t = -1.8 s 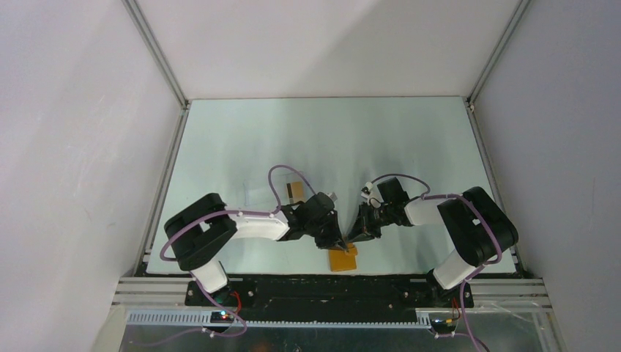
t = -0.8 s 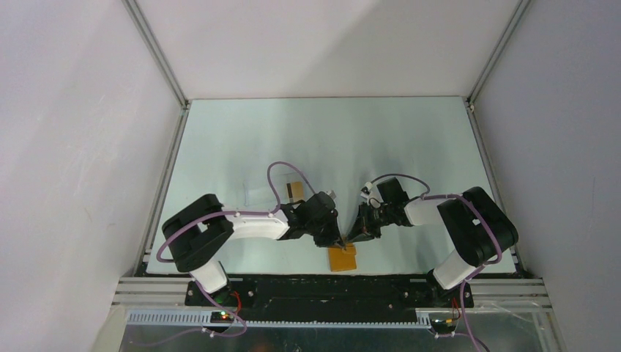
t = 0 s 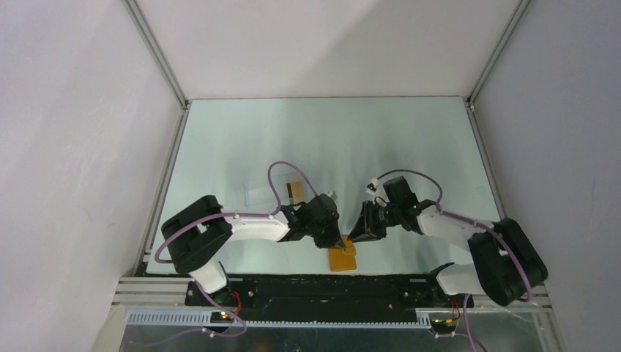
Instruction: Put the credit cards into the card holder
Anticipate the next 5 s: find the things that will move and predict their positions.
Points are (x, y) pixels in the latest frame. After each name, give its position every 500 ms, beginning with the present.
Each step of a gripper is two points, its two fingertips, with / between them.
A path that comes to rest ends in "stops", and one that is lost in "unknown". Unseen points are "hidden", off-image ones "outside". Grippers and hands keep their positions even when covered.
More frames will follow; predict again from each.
robot's right gripper: (348, 238)/(351, 240) (350, 247)/(350, 247) (347, 252)/(347, 252) (346, 253)/(346, 253) (346, 253)/(346, 253) (347, 253)/(347, 253) (346, 251)/(346, 251) (344, 252)/(344, 252) (344, 255)/(344, 255) (344, 258)/(344, 258) (346, 250)/(346, 250)

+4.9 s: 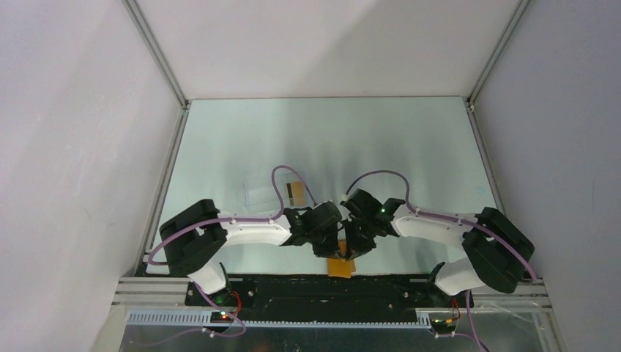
robot's right gripper: (347, 258)/(347, 258) (345, 247)/(345, 247) (346, 258)/(346, 258) (344, 258)/(344, 258) (344, 261)/(344, 261) (345, 257)/(345, 257) (346, 244)/(346, 244) stops

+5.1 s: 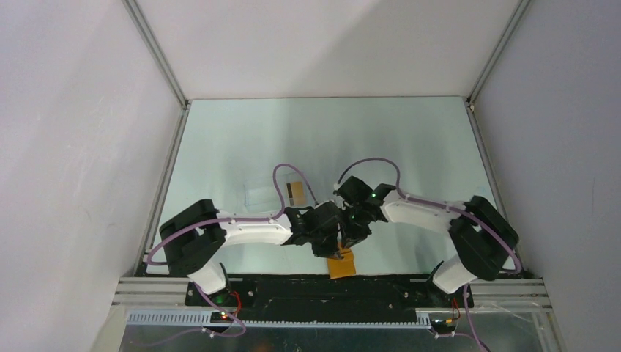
robot's right gripper: (344, 246)/(346, 246) (348, 254)/(348, 254) (344, 255)/(344, 255) (343, 256)/(343, 256) (344, 257)/(344, 257) (344, 258)/(344, 258) (351, 259)/(351, 259) (347, 256)/(347, 256) (345, 258)/(345, 258) stops

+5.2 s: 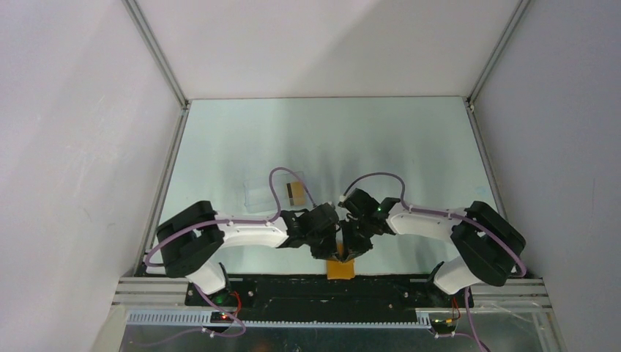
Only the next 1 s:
robot's left gripper: (340, 259)/(340, 259) (326, 240)/(344, 236) (248, 177)/(267, 169)
robot's right gripper: (344, 261)/(344, 261) (344, 242)/(361, 242) (397, 190)/(422, 198)

